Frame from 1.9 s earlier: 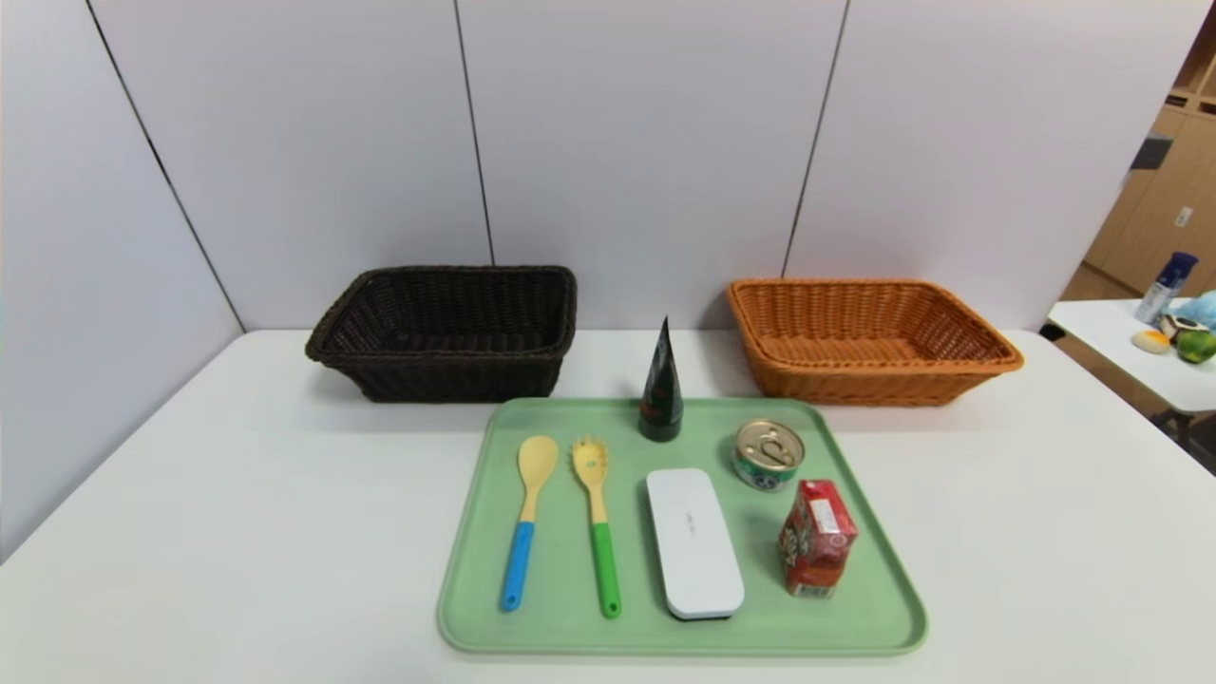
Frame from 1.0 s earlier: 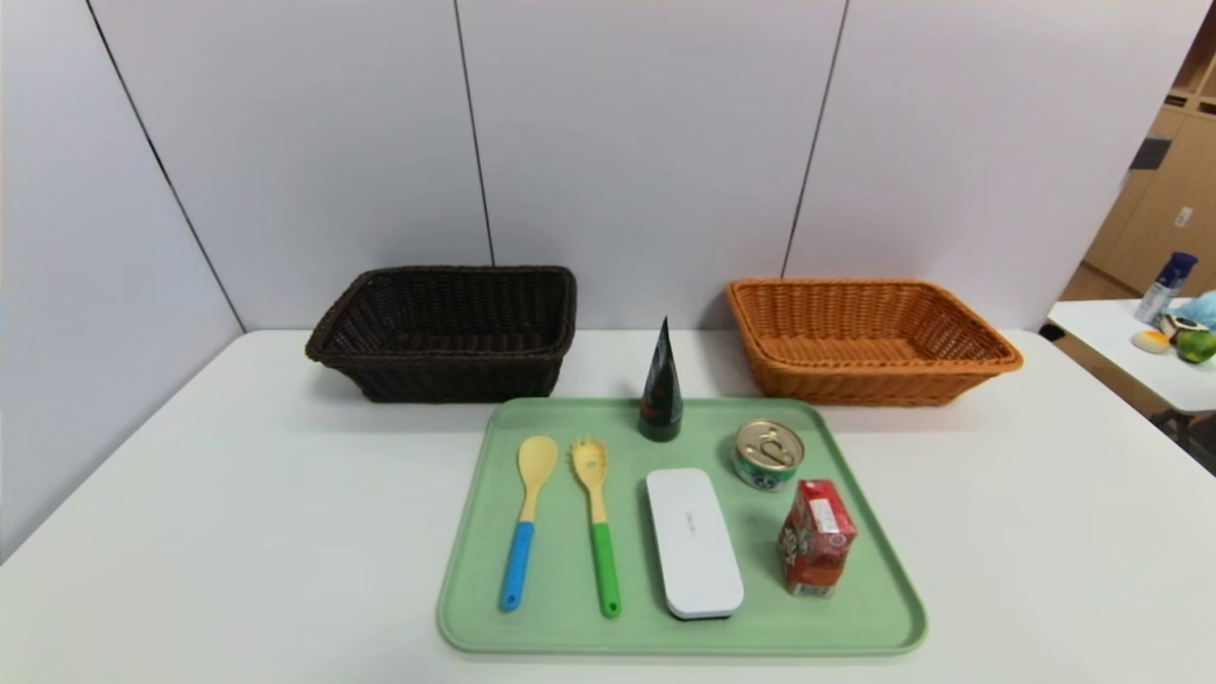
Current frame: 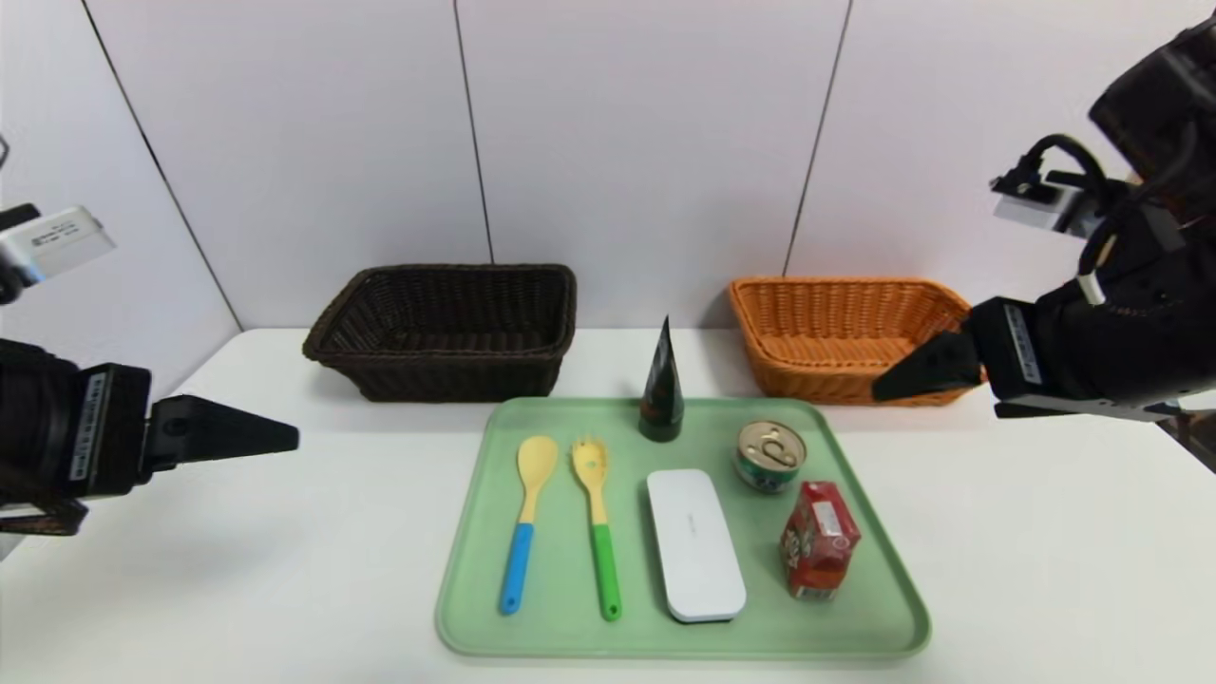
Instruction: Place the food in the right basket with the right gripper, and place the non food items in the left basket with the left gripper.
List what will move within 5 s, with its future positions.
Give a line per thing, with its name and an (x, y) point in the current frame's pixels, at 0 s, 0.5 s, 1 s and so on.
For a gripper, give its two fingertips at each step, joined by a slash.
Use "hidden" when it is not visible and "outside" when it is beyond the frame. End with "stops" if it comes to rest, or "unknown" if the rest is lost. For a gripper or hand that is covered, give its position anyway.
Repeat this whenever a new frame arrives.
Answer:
red drink carton: (817, 538) (817, 538) (817, 538) (817, 538) (817, 538) (822, 535) (853, 431) (884, 300) (882, 278) (856, 323) (822, 340)
robot's left gripper: (143, 465)/(265, 441) (236, 461)/(350, 444) (246, 482)/(360, 467) (238, 497)/(352, 483) (232, 505)/(347, 492) (227, 508)/(343, 496) (212, 521)/(329, 509) (211, 526)/(328, 515) (201, 531)/(319, 520) (198, 538)/(316, 528) (196, 545)/(314, 534)
robot's right gripper: (899, 387)/(1016, 401) (830, 460)/(958, 471) (774, 505)/(898, 508) (766, 533)/(889, 536) (770, 544)/(867, 545) (808, 545)/(833, 546) (829, 501)/(855, 504) (884, 251)/(903, 262) (879, 269)/(894, 277) (873, 299)/(888, 306) (855, 283)/(904, 307)

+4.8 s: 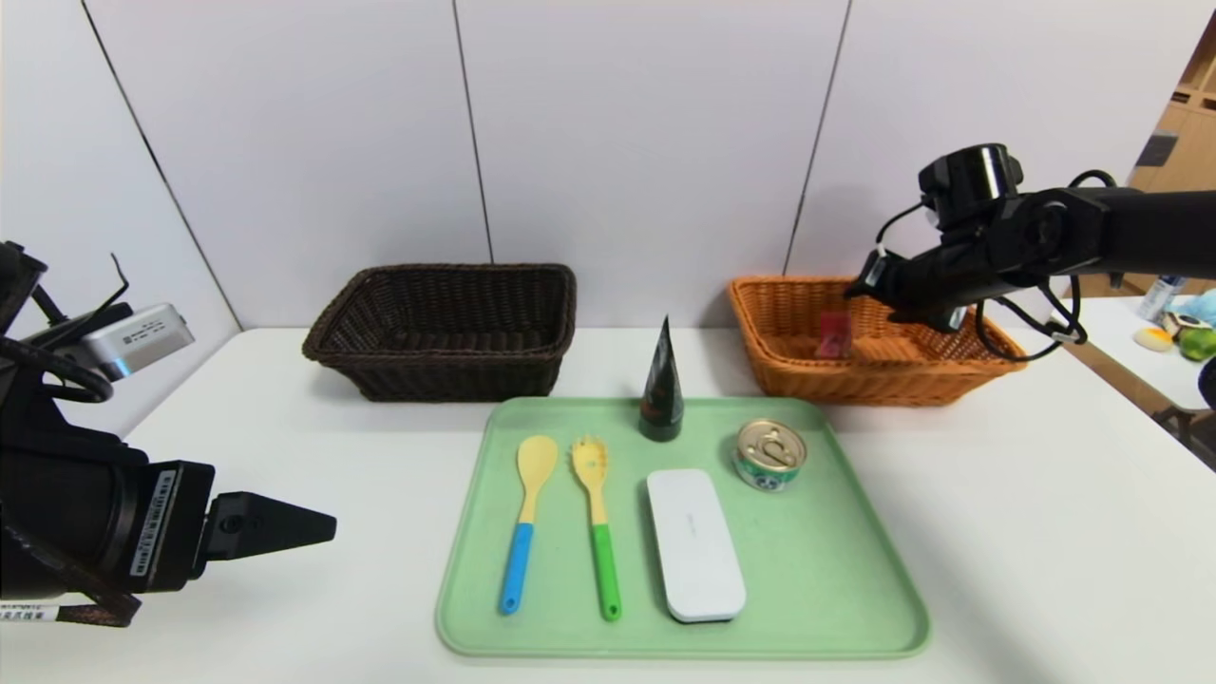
red drink carton: (834, 338) (804, 342) (801, 342) (800, 342) (800, 342) (800, 342) hidden (800, 342) stops
robot's left gripper: (197, 540)/(316, 530) (192, 551)/(312, 539) (220, 513)/(338, 486) (355, 422)/(481, 373) (538, 451)/(666, 444) (616, 480)/(735, 485) (641, 498)/(753, 503) (638, 509)/(746, 513) (632, 513)/(736, 518) (642, 521)/(747, 529) (640, 523)/(745, 534)
robot's right gripper: (858, 296)/(897, 314) (860, 231)/(922, 261) (826, 234)/(920, 270) (897, 401)/(1024, 426) (986, 489)/(1113, 486) (1017, 494)/(1142, 487) (1029, 533)/(1153, 524) (1037, 544)/(1161, 533) (1051, 563)/(1175, 550) (1058, 567)/(1181, 554) (1060, 570)/(1183, 556)

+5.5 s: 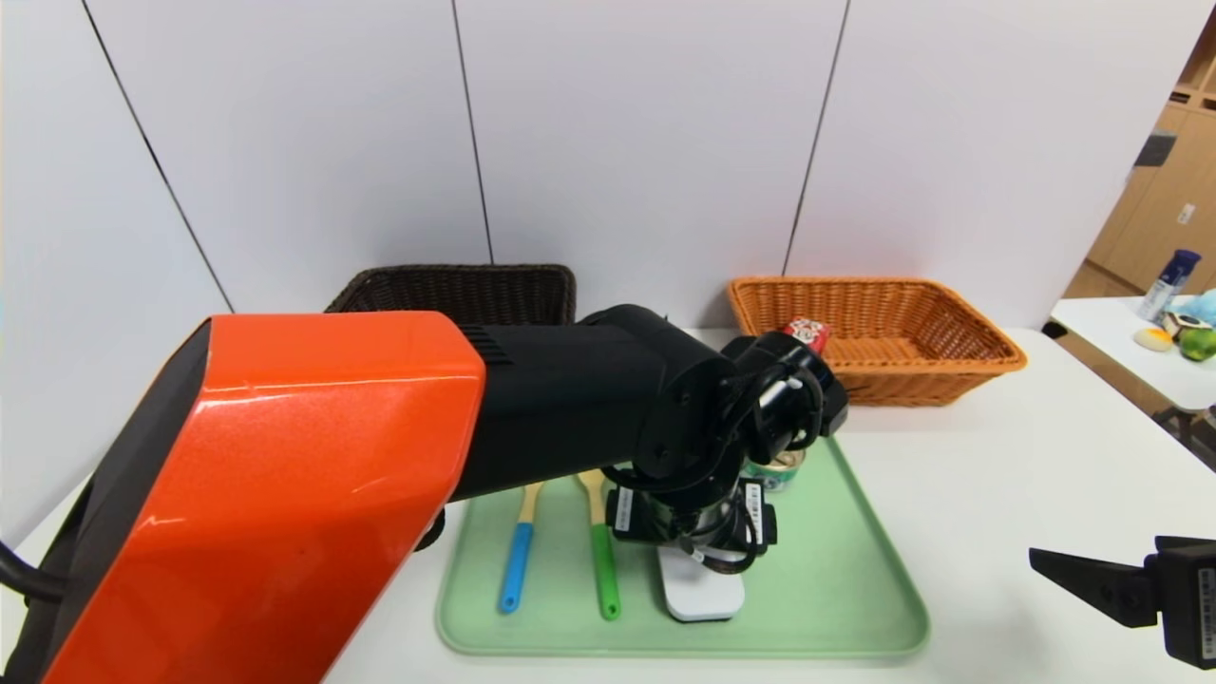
white flat case: (693, 543) (696, 536) (703, 524) (715, 381) (567, 231) (425, 227) (412, 287) (419, 309) (429, 326) stops
robot's left gripper: (641, 525)/(745, 536) (662, 527)/(723, 534) (674, 499)/(738, 503) (738, 398)/(815, 383) (518, 187)/(562, 151) (392, 258)/(428, 232) (399, 298)/(434, 275) (393, 311)/(440, 280) (407, 257)/(469, 217) (539, 283)/(642, 247) (611, 330)/(728, 301)
robot's right gripper: (1061, 570)/(1183, 554) (1060, 571)/(1182, 554) (1062, 575)/(1184, 558) (1061, 579)/(1183, 562) (1058, 577)/(1181, 563) (1054, 578)/(1176, 564) (1052, 579)/(1175, 565) (1050, 579)/(1173, 566) (1050, 573)/(1173, 560) (1042, 543)/(1165, 534) (1046, 547)/(1169, 537)

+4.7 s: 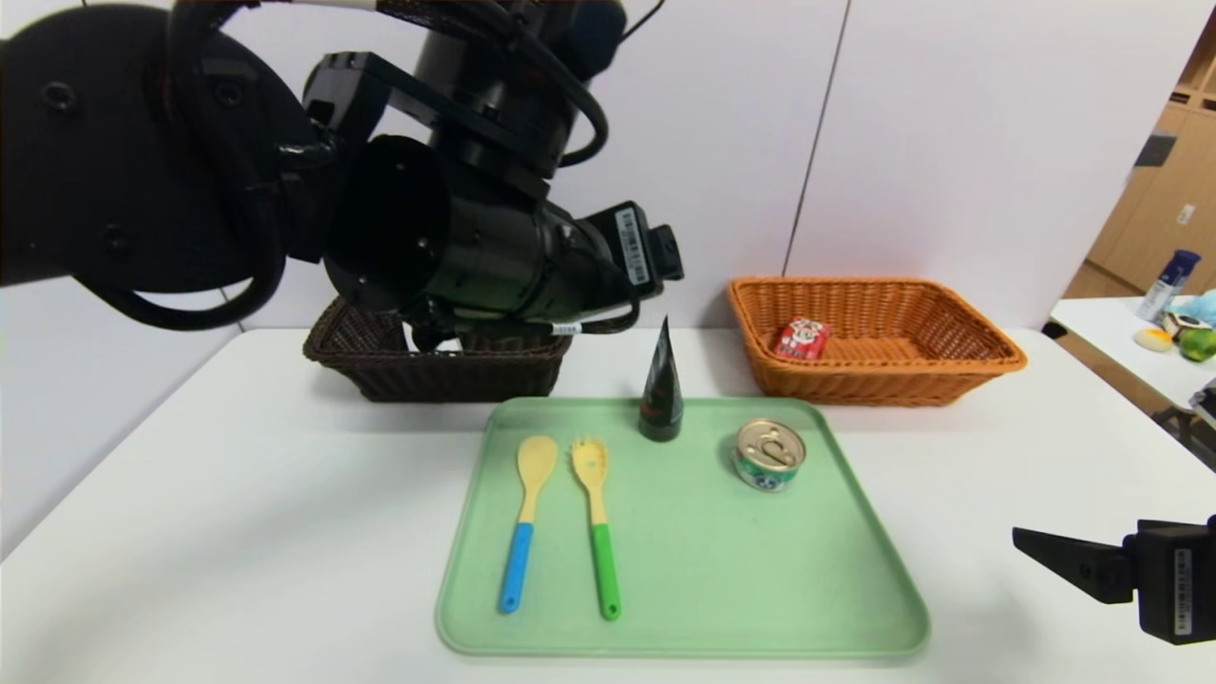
robot's left gripper: (563, 309)/(676, 275) (624, 340)/(736, 319) (629, 368)/(731, 372) (635, 372)/(733, 377) (633, 367)/(724, 371) (629, 368)/(715, 374) (621, 368)/(704, 373) (633, 366)/(689, 369) (654, 366)/(668, 366) (676, 335)/(691, 335) (650, 215)/(667, 211)
robot's right gripper: (1042, 548)/(1165, 538) (1049, 544)/(1173, 535) (1052, 522)/(1176, 513) (1053, 520)/(1177, 512) (1057, 526)/(1181, 516) (1065, 532)/(1187, 521) (1067, 540)/(1189, 528) (1067, 542)/(1189, 529) (1070, 546)/(1192, 533) (1077, 562)/(1197, 547) (1067, 559)/(1187, 545)

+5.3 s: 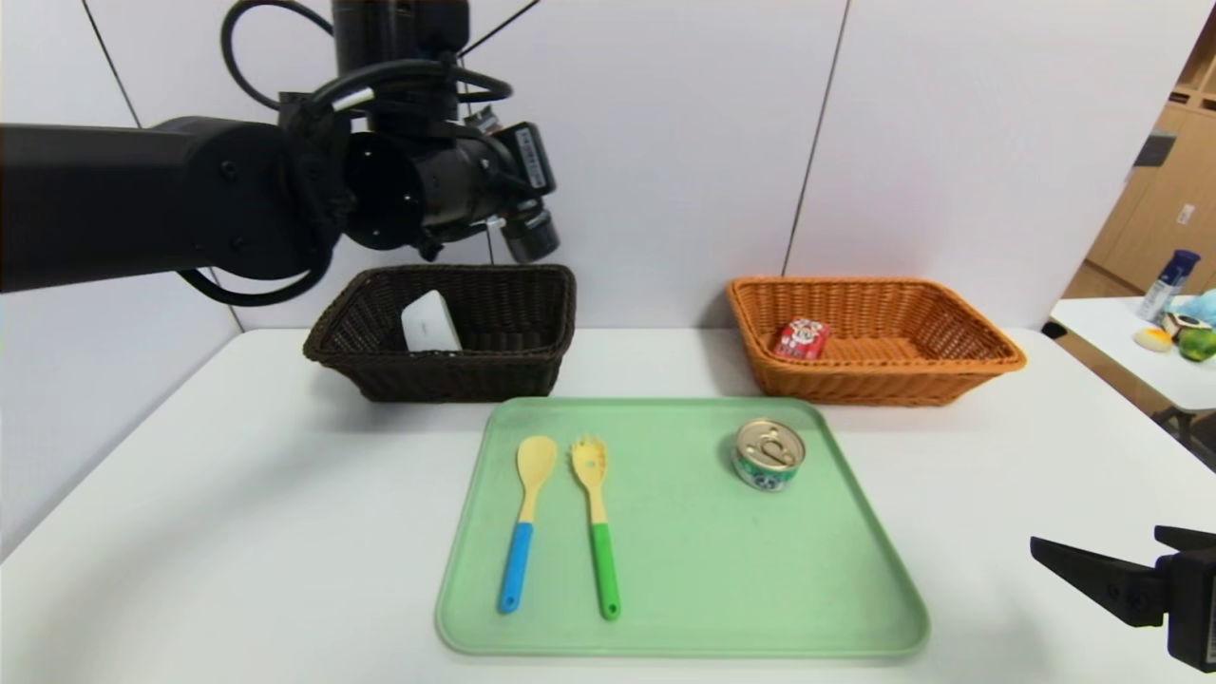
black squeeze tube: (511, 190) (496, 240) (481, 290) (483, 309) (483, 313) (480, 315) (474, 319) (475, 325) stops
robot's left gripper: (503, 177)/(518, 172) (455, 240)/(468, 235) (475, 280)/(487, 276) (478, 299)/(490, 295) (471, 297)/(487, 292) (453, 282)/(501, 265) (416, 239)/(480, 207) (384, 229)/(456, 185) (348, 288)/(436, 243) (274, 408)/(377, 379) (257, 419)/(361, 390)
robot's right gripper: (1061, 558)/(1182, 545) (1059, 561)/(1179, 547) (1061, 560)/(1181, 546) (1061, 559)/(1181, 544) (1049, 543)/(1169, 530) (1018, 507)/(1131, 512) (976, 326)/(1075, 357) (893, 357)/(994, 370) (824, 405)/(931, 408) (760, 431)/(862, 433) (740, 447)/(839, 451)

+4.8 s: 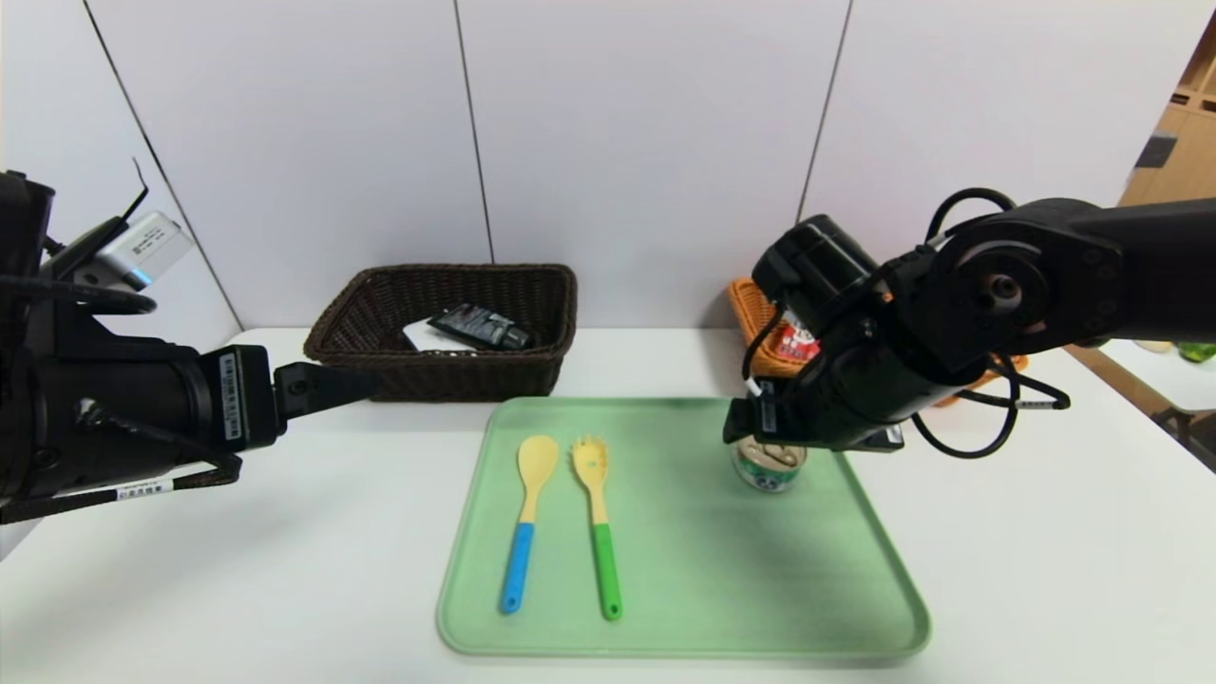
green tin can: (769, 454) (769, 454) (769, 454) (769, 454) (768, 452) (761, 438) (752, 420) stops
robot's left gripper: (260, 419)/(364, 390) (258, 422)/(362, 393) (261, 424)/(364, 395) (265, 429)/(367, 400) (269, 434)/(370, 406) (269, 434)/(370, 405) (270, 434)/(371, 405) (270, 434)/(370, 405) (274, 438)/(374, 409) stops
robot's right gripper: (739, 439)/(838, 443) (731, 448)/(827, 454) (731, 456)/(825, 462) (727, 448)/(819, 453) (730, 451)/(815, 454) (752, 455)/(794, 456) (774, 444)/(776, 444) (778, 439)/(781, 439) (760, 443)/(814, 447) (767, 461)/(852, 466) (739, 448)/(829, 455)

